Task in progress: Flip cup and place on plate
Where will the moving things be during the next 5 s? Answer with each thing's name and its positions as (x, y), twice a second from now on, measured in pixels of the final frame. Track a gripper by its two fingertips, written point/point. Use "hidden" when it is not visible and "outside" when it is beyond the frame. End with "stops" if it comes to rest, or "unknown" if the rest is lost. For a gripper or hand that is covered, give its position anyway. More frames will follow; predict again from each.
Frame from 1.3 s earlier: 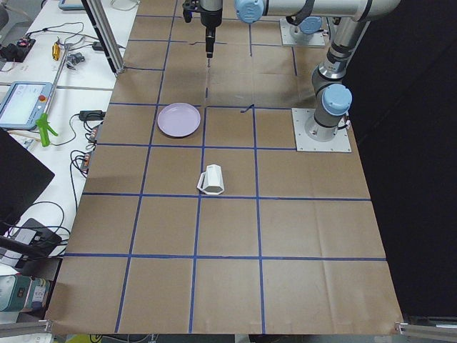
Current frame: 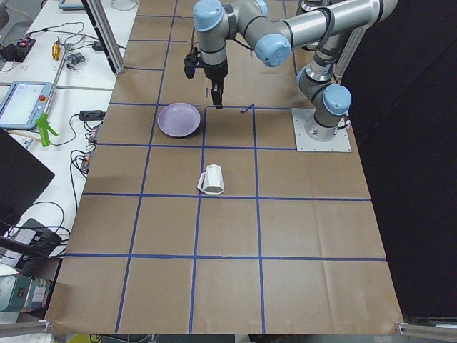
white faceted cup: (212, 180) (212, 180) (212, 180) (212, 180) (212, 180) (211, 178) (209, 169) (207, 161) (199, 139) (183, 117) (173, 110)
black robot gripper: (219, 109)/(218, 103) (217, 155)/(217, 148) (214, 187)/(214, 181) (213, 188)/(213, 183) (213, 188)/(213, 184) (212, 185)/(212, 182) (211, 176)/(211, 173) (209, 167)/(209, 165) (201, 140)/(201, 138) (186, 112)/(186, 110) (176, 104)/(176, 101)

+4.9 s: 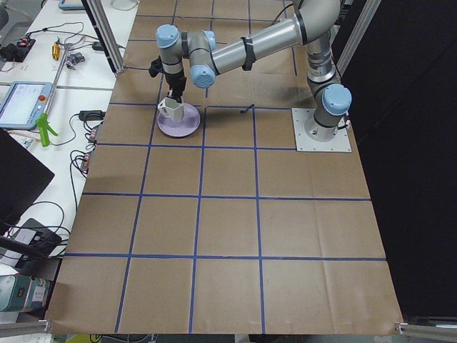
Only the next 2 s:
white faceted cup: (172, 109) (175, 111) (178, 112) stops
black robot gripper: (176, 104)/(176, 101) (177, 104)/(177, 101) (179, 105)/(179, 101) (183, 102)/(182, 98) (204, 70)/(204, 65)

